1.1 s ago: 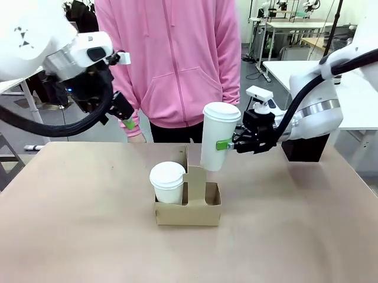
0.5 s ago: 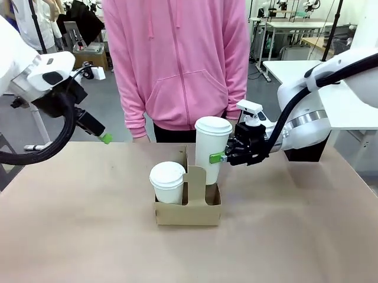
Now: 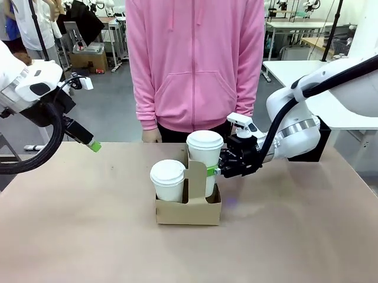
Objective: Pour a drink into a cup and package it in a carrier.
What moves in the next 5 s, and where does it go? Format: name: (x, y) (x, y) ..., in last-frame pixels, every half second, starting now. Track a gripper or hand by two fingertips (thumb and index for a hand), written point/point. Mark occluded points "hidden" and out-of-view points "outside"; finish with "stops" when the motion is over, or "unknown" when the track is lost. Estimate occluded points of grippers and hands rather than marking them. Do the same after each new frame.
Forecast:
white lidded paper cup: (203, 163) (206, 176) (206, 185) stops
hand on the left: (161, 143)/(155, 146) (163, 143)/(158, 145) (163, 143)/(158, 145) (164, 142)/(159, 144) (164, 142)/(159, 144) (164, 141)/(159, 143) (164, 141)/(159, 144) (164, 142)/(159, 144) (167, 137)/(163, 140) (182, 126)/(177, 132) (190, 160)/(182, 168)
robot's right gripper: (191, 161)/(204, 171) (193, 174)/(207, 184) (193, 184)/(207, 196) (193, 181)/(208, 197) (205, 173)/(220, 190) (245, 152)/(256, 169) (297, 146)/(304, 159) (305, 150)/(310, 163) stops

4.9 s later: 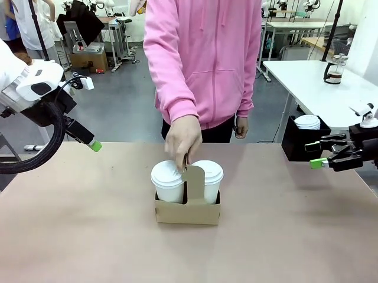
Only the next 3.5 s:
white lidded paper cup: (205, 189) (205, 171) (205, 130) (215, 120) (260, 94) (311, 73) (338, 73) (348, 73)
white lidded paper cup: (171, 189) (172, 173) (185, 137) (210, 128) (265, 98) (331, 77) (338, 75) (341, 74)
brown cardboard cup carrier: (188, 194) (189, 177) (195, 140) (213, 129) (261, 100) (320, 77) (339, 77) (347, 77)
hand on the left: (190, 162)/(180, 170) (193, 145)/(188, 152) (203, 106)/(196, 108) (227, 96)/(220, 99) (276, 70)/(271, 73) (332, 53)/(330, 57) (354, 56)/(357, 57) (335, 75)/(334, 80)
hand on the right: (236, 134)/(239, 137) (237, 131)/(239, 135) (236, 129)/(239, 131) outside (232, 109)/(234, 111) outside outside outside

